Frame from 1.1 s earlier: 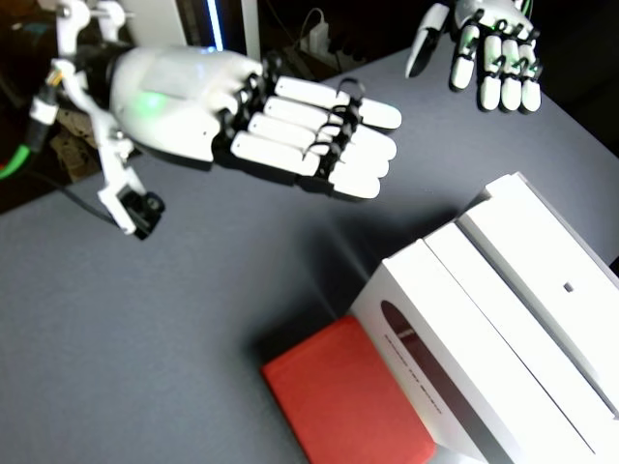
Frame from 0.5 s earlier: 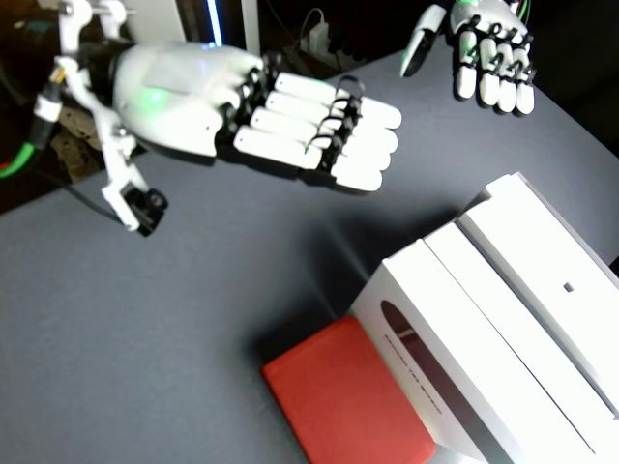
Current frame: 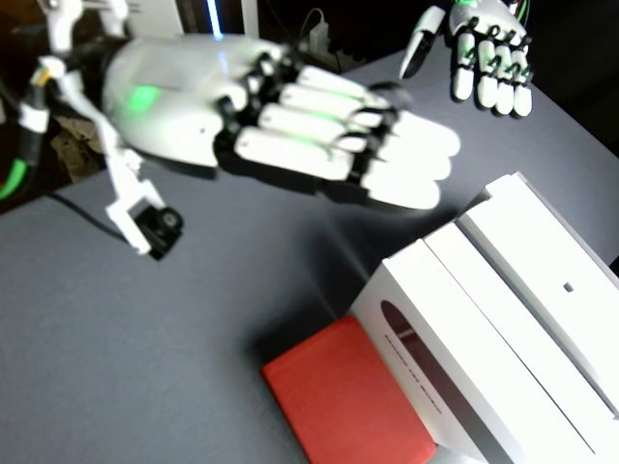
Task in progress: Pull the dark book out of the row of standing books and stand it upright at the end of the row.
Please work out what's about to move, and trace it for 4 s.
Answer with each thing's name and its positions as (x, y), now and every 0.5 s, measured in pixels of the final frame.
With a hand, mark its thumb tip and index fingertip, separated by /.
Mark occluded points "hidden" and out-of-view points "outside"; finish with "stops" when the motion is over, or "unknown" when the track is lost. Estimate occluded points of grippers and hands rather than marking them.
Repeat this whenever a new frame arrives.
dark hardcover book: (486, 352) (486, 352) (484, 339) (452, 276) (416, 234) (372, 227) (344, 224) stops
left robot hand: (314, 121)/(457, 143) (368, 193)/(495, 249) (372, 174)/(486, 230) (319, 118)/(426, 162) (300, 92)/(375, 128) (285, 62)/(335, 110) (274, 28)/(342, 60) (269, 9)/(388, 1) (266, 14)/(389, 2)
right robot hand: (402, 77)/(461, 100) (404, 78)/(461, 102) (406, 81)/(463, 105) (406, 81)/(463, 107) (406, 78)/(467, 106) (407, 79)/(470, 107) (409, 79)/(472, 107) (411, 77)/(476, 101) (413, 73)/(485, 94)

